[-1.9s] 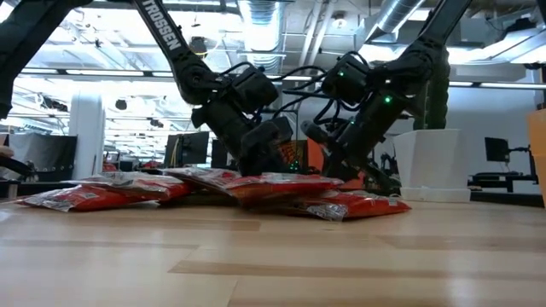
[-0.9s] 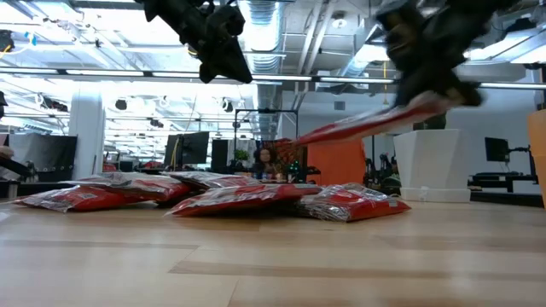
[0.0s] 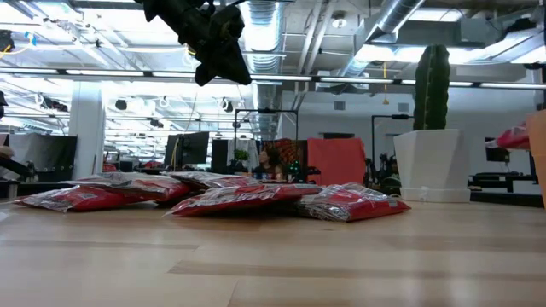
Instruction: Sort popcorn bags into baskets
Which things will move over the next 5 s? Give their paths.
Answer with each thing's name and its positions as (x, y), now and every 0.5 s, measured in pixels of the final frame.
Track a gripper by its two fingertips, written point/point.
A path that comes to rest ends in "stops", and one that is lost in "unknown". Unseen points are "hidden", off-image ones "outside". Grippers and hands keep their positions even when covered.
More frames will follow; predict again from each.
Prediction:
red popcorn bag: (212, 182) (212, 182) (212, 182) (212, 182) (212, 182) (212, 182) (213, 184) (215, 185) (216, 184) (218, 182) (250, 157)
red popcorn bag: (82, 198) (82, 198) (82, 198) (82, 198) (82, 198) (82, 198) (81, 198) (81, 197) (79, 197) (70, 197) (54, 200)
red popcorn bag: (126, 186) (126, 186) (126, 186) (126, 186) (126, 186) (126, 186) (128, 185) (130, 183) (130, 183) (120, 183) (112, 187)
robot's left gripper: (249, 81)/(249, 81) (249, 81)/(249, 81) (249, 82)/(249, 82) (247, 82)/(250, 77) (208, 123)/(214, 113) (205, 151)/(211, 141) (202, 164)/(209, 156) (200, 185)/(208, 179) (199, 186)/(206, 180) (199, 186)/(206, 180) (201, 148)/(207, 136)
robot's right gripper: outside outside outside outside (480, 63)/(498, 76) (325, 85)/(346, 105) (276, 132)/(299, 153) (268, 170)/(293, 190) (246, 182)/(270, 203) (252, 192)/(256, 195) (259, 155)/(260, 156)

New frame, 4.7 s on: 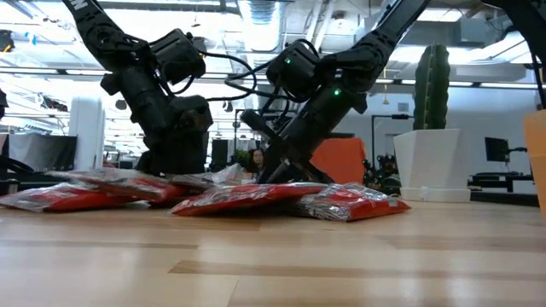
red popcorn bag: (220, 182) (270, 141) (419, 74) (544, 82) hidden hidden hidden hidden hidden hidden hidden
red popcorn bag: (247, 198) (245, 199) (245, 199) (245, 199) (245, 199) (245, 199) (245, 199) (245, 199) (248, 199) (263, 199) (265, 198)
red popcorn bag: (66, 198) (46, 201) (43, 201) (43, 201) (43, 201) (43, 201) (43, 201) (43, 201) (41, 201) (36, 198) (33, 197)
red popcorn bag: (113, 182) (111, 190) (111, 192) (111, 192) (111, 192) (111, 192) (111, 192) (111, 192) (112, 193) stops
robot's left gripper: (198, 184)/(205, 176) (205, 111)/(210, 96) (205, 83)/(209, 68) (205, 87)/(210, 73) (205, 88)/(210, 74) (203, 92)/(208, 78) (213, 109)/(218, 93) (209, 131)/(211, 126) (201, 182)/(201, 182) (215, 212)/(215, 212) (225, 165)/(225, 165)
robot's right gripper: (252, 190)/(254, 191) (285, 132)/(286, 132) (437, 51)/(438, 52) outside outside outside (421, 35)/(429, 56) (336, 85)/(359, 108) (267, 143)/(303, 173) (265, 153)/(299, 179) (306, 157)/(337, 173)

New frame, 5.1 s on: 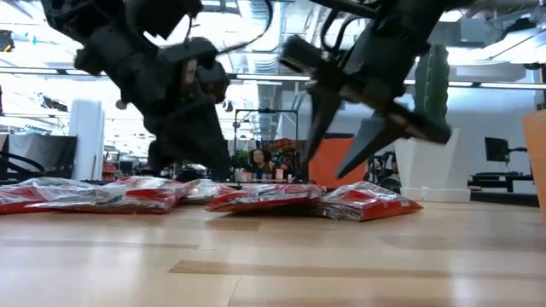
red popcorn bag: (265, 198) (268, 199) (276, 184) (285, 165) (361, 120) (478, 89) (544, 98) hidden hidden hidden hidden
robot's left gripper: (230, 168)/(230, 168) (229, 201)/(229, 201) (234, 202)/(234, 202) (222, 184)/(222, 184) (220, 131)/(220, 130) (207, 135)/(207, 135) (210, 138)/(210, 137) (213, 139)/(213, 139) (213, 139)/(213, 139) (217, 141)/(217, 141) (218, 142)/(218, 142)
robot's right gripper: (307, 161)/(340, 177) (298, 183)/(331, 198) (287, 185)/(311, 197) (296, 164)/(297, 165) (314, 92)/(315, 93) outside outside outside outside outside outside

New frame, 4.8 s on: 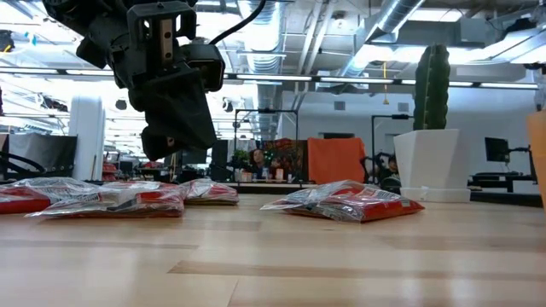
red popcorn bag: (348, 202) (348, 202) (348, 202) (348, 202) (348, 202) (348, 202) (349, 202) (354, 204) (369, 204) (356, 202) (340, 201)
robot's left gripper: (218, 142)/(218, 142) (218, 142)/(218, 142) (218, 142)/(218, 141) (219, 142)/(219, 142) (223, 144)/(223, 143) (241, 138)/(246, 123) (271, 140)/(281, 120) (312, 189)/(326, 173) (312, 222)/(321, 213) (313, 209)/(313, 209) (292, 195)/(292, 195)
robot's right gripper: outside outside outside outside outside outside outside outside (476, 83)/(500, 96) (424, 93)/(447, 103) (380, 95)/(402, 110)

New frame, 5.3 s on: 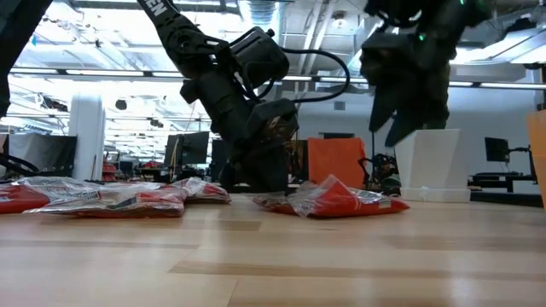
red popcorn bag: (331, 200) (330, 200) (331, 200) (331, 200) (349, 179) (372, 154) (423, 104) (495, 38) hidden hidden hidden
robot's left gripper: (288, 198)/(288, 198) (286, 199)/(286, 199) (287, 198)/(287, 198) (288, 198)/(288, 198) (285, 170)/(285, 170) (276, 97)/(276, 97) (263, 98)/(263, 98) (259, 103)/(261, 99) (258, 106)/(260, 102) stops
robot's right gripper: (371, 129)/(388, 145) (376, 162)/(390, 175) (364, 191)/(379, 205) (368, 202)/(371, 205) (369, 184)/(369, 184) (378, 117)/(378, 117) (412, 45)/(412, 45) outside outside outside outside

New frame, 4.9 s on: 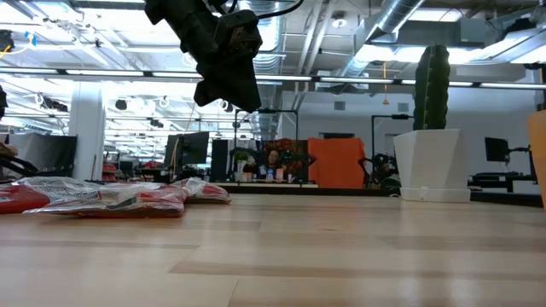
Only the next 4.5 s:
robot's left gripper: (257, 108)/(259, 105) (257, 109)/(259, 105) (259, 125)/(262, 122) (260, 132)/(263, 129) stops

